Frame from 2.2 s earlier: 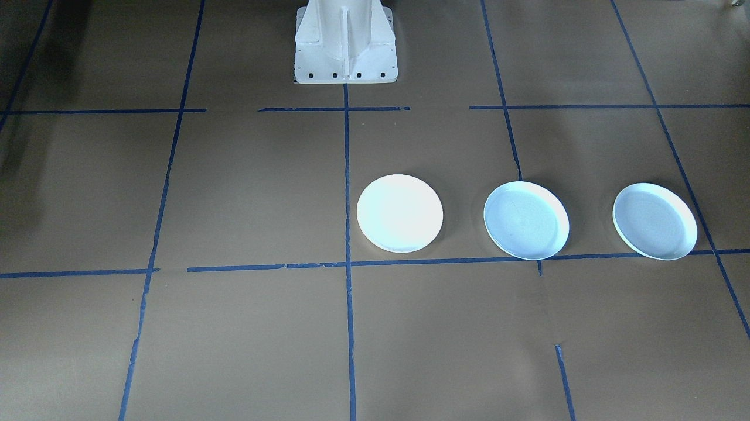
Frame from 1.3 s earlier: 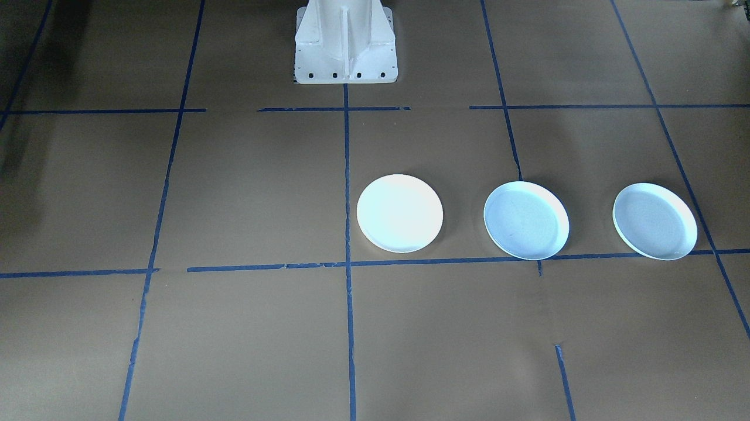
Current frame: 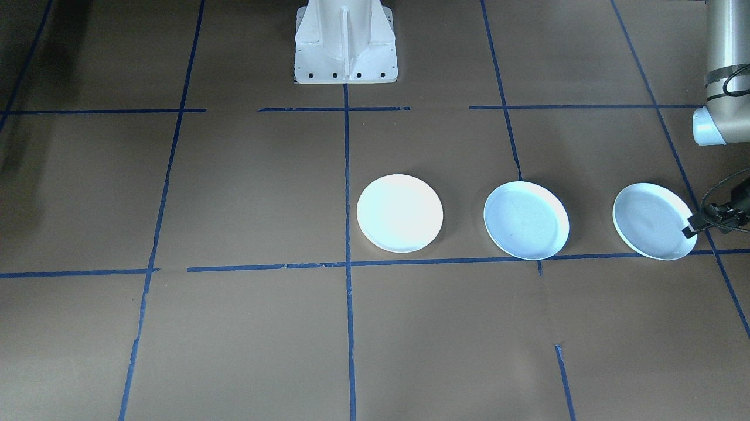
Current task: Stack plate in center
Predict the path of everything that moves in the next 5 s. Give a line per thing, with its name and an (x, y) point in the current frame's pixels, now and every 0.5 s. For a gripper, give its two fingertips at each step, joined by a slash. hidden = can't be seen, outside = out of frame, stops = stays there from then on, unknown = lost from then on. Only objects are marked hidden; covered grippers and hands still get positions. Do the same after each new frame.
light blue plate: (655, 221) (655, 221) (654, 226) (655, 230) (688, 229) (681, 231) (622, 239) (571, 239) (543, 233) (534, 226) (525, 219)
black robot gripper: (684, 230)/(689, 235) (673, 229)/(679, 234) (678, 229)/(683, 234) (685, 229)/(688, 234) (724, 222)/(727, 226) (719, 221)/(722, 225) (655, 225)/(658, 230) (601, 224)/(604, 230) (572, 215)/(576, 221) (562, 203)/(567, 209) (551, 192)/(556, 198)

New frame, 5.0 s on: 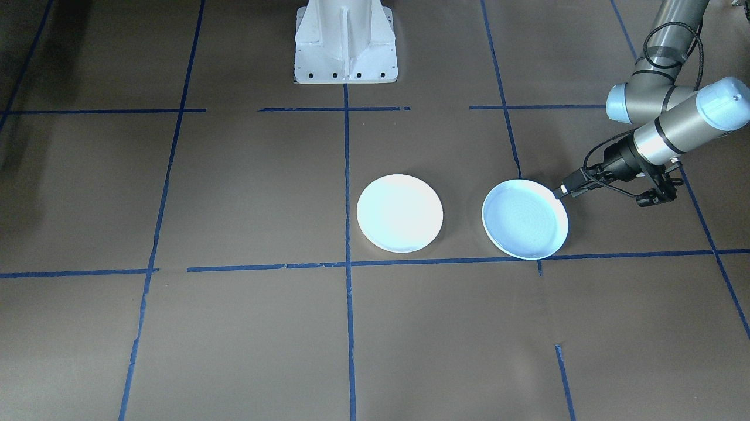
white plate: (400, 213) (400, 213) (400, 213) (400, 213) (400, 213) (400, 213) (399, 215) (398, 219) (443, 209) (489, 199) (521, 195)
black robot gripper: (553, 192)/(558, 198) (511, 192)/(515, 198) (469, 192)/(472, 198) (438, 194)/(441, 200) (433, 199)/(437, 206) (428, 205)/(432, 211) (429, 206)/(432, 211) (433, 205)/(436, 209) (479, 196)/(483, 201) (525, 187)/(529, 192) (558, 184)/(562, 189)

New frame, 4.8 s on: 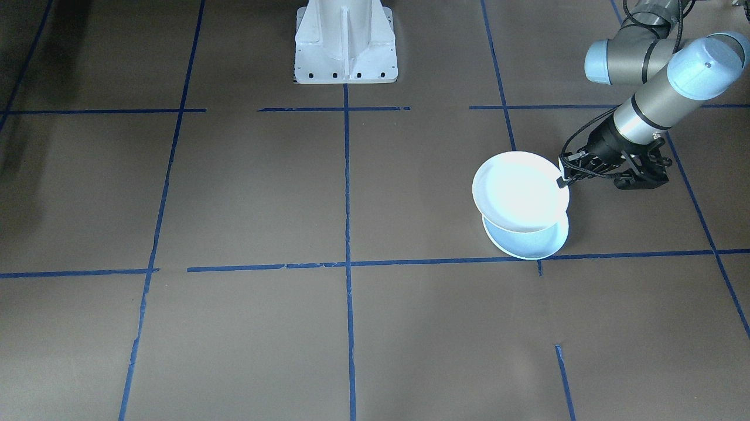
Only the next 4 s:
white plate: (520, 192) (522, 202) (524, 213) stops
black robot gripper: (557, 181)/(560, 186) (561, 190)/(565, 195) (564, 199)/(569, 204) (625, 189)/(630, 196) outside outside outside outside outside

